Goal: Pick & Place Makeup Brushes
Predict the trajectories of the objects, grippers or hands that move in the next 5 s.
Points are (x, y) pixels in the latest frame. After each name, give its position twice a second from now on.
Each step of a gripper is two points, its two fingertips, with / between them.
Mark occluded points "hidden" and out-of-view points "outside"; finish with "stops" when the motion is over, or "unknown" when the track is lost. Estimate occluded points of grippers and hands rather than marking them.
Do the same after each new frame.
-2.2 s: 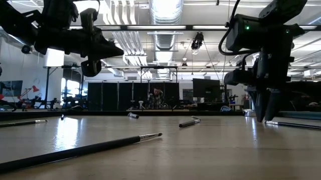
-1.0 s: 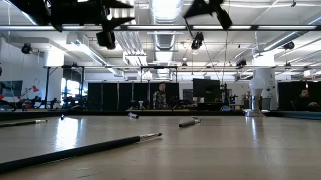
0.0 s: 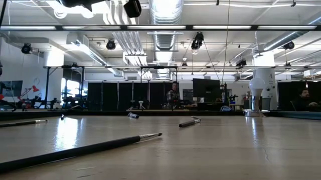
robot's left gripper: outside outside outside outside outside outside outside (73, 20)/(73, 19) (66, 93)/(67, 93) (44, 113)/(50, 112) (42, 120)/(44, 120)
robot's right gripper: outside outside outside outside outside outside outside (187, 4)/(187, 4) (206, 11)/(206, 11) (211, 13)/(211, 13) (211, 12)/(211, 12)

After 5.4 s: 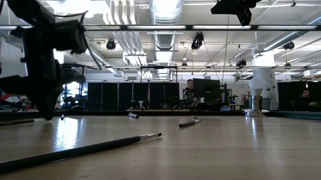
black makeup brush with silver ferrule: (21, 122) hidden hidden hidden (64, 147) (112, 156) (154, 159) (188, 159) (196, 159) (191, 158) (185, 158)
black makeup brush with silver ferrule: (80, 152) (80, 152) (80, 152) (80, 152) (95, 153) (130, 158) (175, 159) (214, 159) (233, 160) (241, 160) (249, 160)
robot's left gripper: (49, 114)/(49, 114) (97, 55)/(97, 55) (64, 10)/(64, 10) (39, 27)/(40, 23) (94, 49)/(102, 42) (122, 77)/(133, 70) (156, 98)/(171, 90) (185, 123)/(203, 117) (179, 137)/(196, 132) (188, 114)/(205, 108) (186, 112)/(206, 105)
robot's right gripper: (211, 12)/(211, 12) (211, 12)/(211, 12) (211, 12)/(211, 12) (208, 18)/(208, 18) (211, 17)/(211, 17) (223, 14)/(223, 14) (225, 17)/(225, 17) (226, 19)/(226, 19) (226, 19)/(226, 19) (227, 16)/(227, 16) (228, 15)/(228, 15)

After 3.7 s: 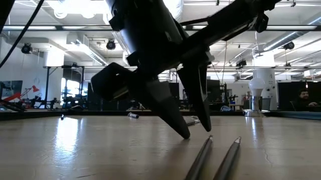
black makeup brush with silver ferrule: (200, 159) (194, 159) (188, 158) (183, 158) (192, 158) (181, 158) (191, 159) (192, 159) (146, 159) (99, 159) (73, 154)
black makeup brush with silver ferrule: (228, 159) (236, 160) (244, 160) (252, 160) (248, 160) stops
robot's left gripper: (183, 133)/(201, 128) (181, 126)/(197, 121) (187, 113)/(206, 105) (178, 125)/(198, 121) (181, 133)/(201, 129) (157, 136)/(167, 136) (170, 86)/(171, 86) (221, 98)/(221, 98) (199, 138)/(199, 138) (152, 87)/(152, 87) (98, 92)/(114, 85)
robot's right gripper: (226, 19)/(226, 19) (226, 18)/(226, 18) (228, 15)/(228, 15) (228, 15)/(228, 15) (228, 15)/(228, 15) (228, 15)/(228, 15) (230, 13)/(230, 13) (232, 15)/(232, 15) stops

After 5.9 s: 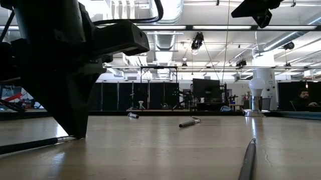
black makeup brush with silver ferrule: (34, 145) (109, 74) (185, 4) hidden hidden hidden hidden hidden hidden hidden hidden
robot's left gripper: (87, 135)/(87, 135) (152, 60)/(152, 60) (181, 0)/(181, 0) outside outside outside outside outside outside outside outside
robot's right gripper: (232, 16)/(232, 16) (235, 21)/(235, 21) outside/(230, 8) outside/(201, 0) outside outside outside outside outside outside outside

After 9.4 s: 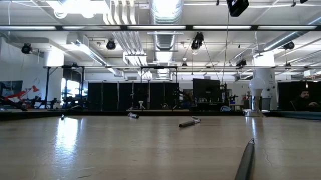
robot's left gripper: outside outside outside outside (126, 6)/(126, 6) (117, 10)/(117, 10) (116, 14)/(116, 14) (117, 17)/(117, 17) (117, 18)/(117, 18) (117, 18)/(117, 18) (117, 21)/(117, 21)

